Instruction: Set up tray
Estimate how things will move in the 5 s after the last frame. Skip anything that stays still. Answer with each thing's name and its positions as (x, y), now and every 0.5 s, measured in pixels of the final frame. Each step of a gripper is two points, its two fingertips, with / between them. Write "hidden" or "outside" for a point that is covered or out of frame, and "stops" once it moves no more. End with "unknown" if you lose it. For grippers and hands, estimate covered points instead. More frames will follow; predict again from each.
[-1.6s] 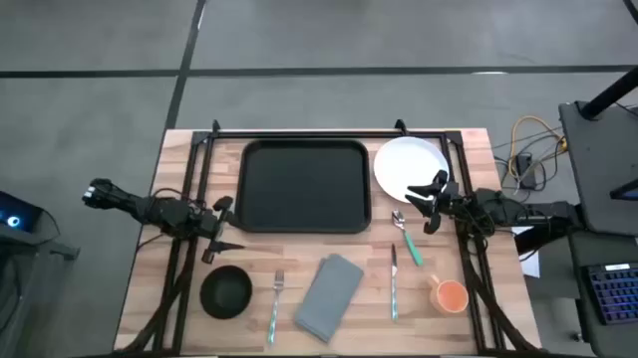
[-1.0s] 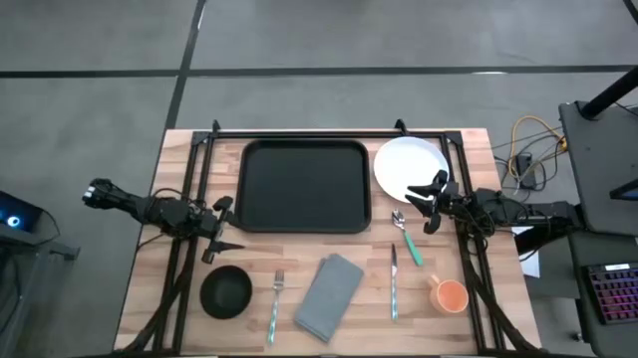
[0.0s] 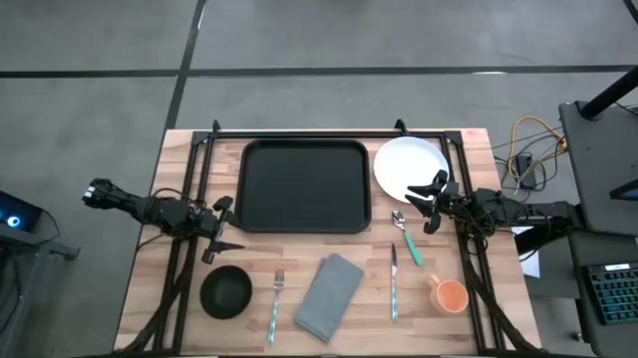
orange mug: (449, 295) (449, 295) (449, 295) (449, 295) (449, 295) (448, 295) (448, 295) (447, 295) (421, 273) (358, 219) (322, 229)
robot's left gripper: (252, 233)/(247, 248) (252, 233)/(247, 248) (253, 227)/(250, 241) (253, 224)/(251, 238) (254, 226)/(252, 240) (256, 228)/(254, 242) (256, 228)/(254, 242) (256, 228)/(254, 242) (257, 220)/(256, 233) (265, 211)/(264, 228) (283, 201)/(283, 216)
robot's right gripper: (404, 195)/(406, 189) (405, 194)/(407, 188) (406, 203)/(406, 195) (410, 210)/(412, 199) (443, 264)/(444, 250) (458, 281)/(461, 266) (449, 294)/(451, 280) (452, 288)/(453, 282) (441, 264)/(441, 264) (361, 204)/(361, 204) (323, 218)/(323, 218)

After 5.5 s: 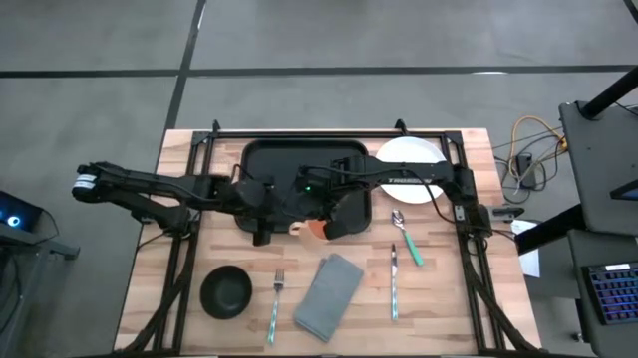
orange mug: (312, 232) (310, 229) (308, 226) (307, 226) (307, 227) (307, 226) (307, 218) (302, 183) (284, 154) (266, 149) (257, 149)
robot's left gripper: (289, 207)/(289, 222) (287, 208)/(287, 223) (291, 210)/(291, 225) (294, 216)/(294, 221) (296, 215)/(296, 223) (297, 217)/(297, 223) (298, 214)/(298, 215) (290, 177)/(291, 179) (271, 156)/(272, 158) (253, 152)/(254, 153) (244, 153)/(245, 154)
robot's right gripper: (312, 217)/(312, 217) (313, 215)/(313, 215) (308, 209)/(308, 209) (308, 209)/(308, 209) (307, 211)/(307, 210) (307, 211)/(307, 211) (310, 211)/(309, 209) (336, 182)/(335, 169) (360, 209)/(355, 197) (372, 222)/(367, 212) (373, 191)/(377, 182)

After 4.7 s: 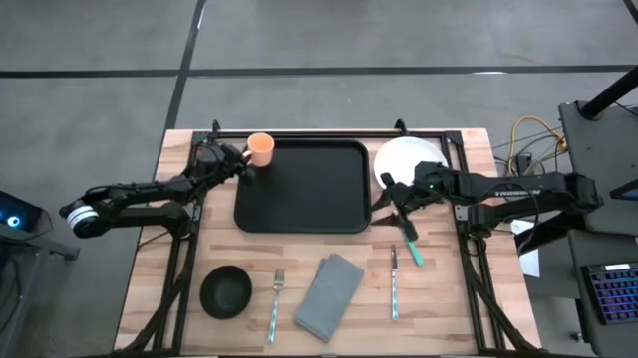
white plate: (411, 170) (411, 170) (411, 170) (411, 170) (411, 170) (411, 170) (411, 170) (411, 170) (411, 169) (412, 167) (403, 156)
robot's left gripper: (248, 154)/(249, 154) (246, 153)/(247, 154) (251, 159)/(252, 159) (250, 157)/(251, 158) (250, 159)/(251, 159) (246, 157)/(247, 158) (245, 158)/(247, 159) (240, 155)/(246, 159) (227, 151)/(234, 156) stops
robot's right gripper: (368, 222)/(365, 212) (386, 188)/(392, 180) (395, 195)/(401, 188) (395, 197)/(400, 189) (396, 198)/(400, 191) (395, 199)/(400, 192) (395, 200)/(399, 193) (395, 203)/(399, 195) (397, 204)/(402, 196) (400, 200)/(401, 199) (393, 180)/(393, 180)

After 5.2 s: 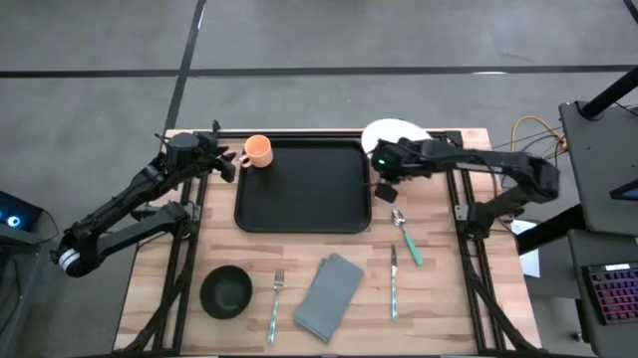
white plate: (399, 150) (335, 164) (307, 175) (299, 181) stops
black bowl: (226, 291) (226, 291) (226, 291) (226, 291) (226, 291) (226, 291) (226, 291) (226, 291) (235, 277) (256, 243) (277, 208)
robot's left gripper: (228, 147)/(234, 152) (226, 138)/(233, 143) (226, 137)/(233, 142) (227, 140)/(234, 145) (237, 158)/(242, 163) (238, 218)/(238, 225) (239, 260)/(236, 270) (242, 264)/(239, 274) (240, 262)/(238, 272) (242, 265)/(242, 266) (275, 215)/(275, 215)
robot's right gripper: (384, 173)/(384, 173) (332, 194)/(332, 194) (307, 207)/(307, 207) (301, 214)/(301, 214) (302, 219)/(301, 212) (339, 214)/(338, 207) (369, 211)/(370, 204) (383, 213)/(384, 207) (380, 214)/(381, 208) (380, 218)/(380, 214) (381, 220)/(381, 215)

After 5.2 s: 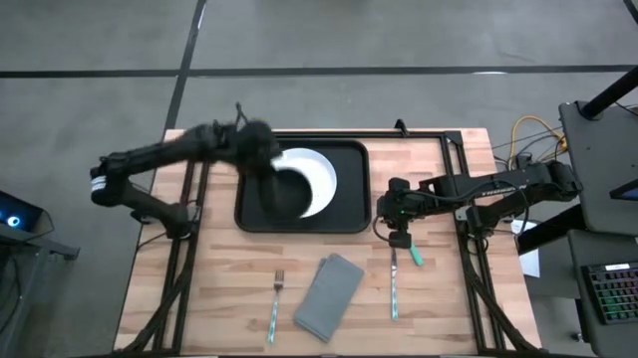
black bowl: (285, 194) (292, 182) (298, 170) stops
robot's left gripper: (279, 174)/(279, 174) (291, 157)/(291, 157) (288, 156)/(288, 156) (286, 152)/(287, 154) (284, 151)/(287, 156) (279, 220)/(281, 227) (279, 272)/(280, 280) (280, 273)/(281, 281) (279, 274)/(280, 282) (276, 271)/(277, 279) (276, 270)/(277, 278)
robot's right gripper: (381, 222)/(381, 217) (381, 222)/(381, 217) (381, 224)/(381, 218) (381, 229)/(381, 222) (378, 235)/(377, 227) (378, 237)/(377, 229) (369, 251)/(368, 240) (334, 294)/(336, 284) (304, 322)/(308, 311) (301, 330)/(306, 321) (302, 336)/(308, 325)

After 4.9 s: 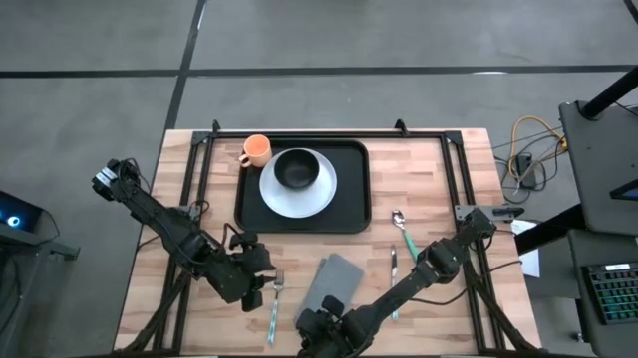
gray folded napkin: (329, 296) (329, 296) (329, 296) (332, 293) (340, 285) (347, 277) (343, 255) (321, 211) (299, 168) (293, 159) (291, 159)
robot's left gripper: (276, 270)/(277, 278) (276, 270)/(277, 278) (276, 270)/(277, 278) (276, 270)/(277, 278) (276, 270)/(277, 278) (275, 269)/(276, 276) (277, 267)/(278, 275) (284, 217)/(289, 223) (280, 200)/(286, 206) (284, 188)/(291, 193) (281, 174)/(288, 178)
robot's right gripper: (302, 335)/(307, 325) (300, 336)/(306, 322) (301, 331)/(307, 318) (305, 331)/(310, 322) (311, 324)/(311, 323) (339, 288)/(339, 288) (356, 255)/(356, 255) (350, 216)/(350, 216) (316, 162)/(316, 162) (286, 150)/(286, 150) (285, 148)/(285, 148)

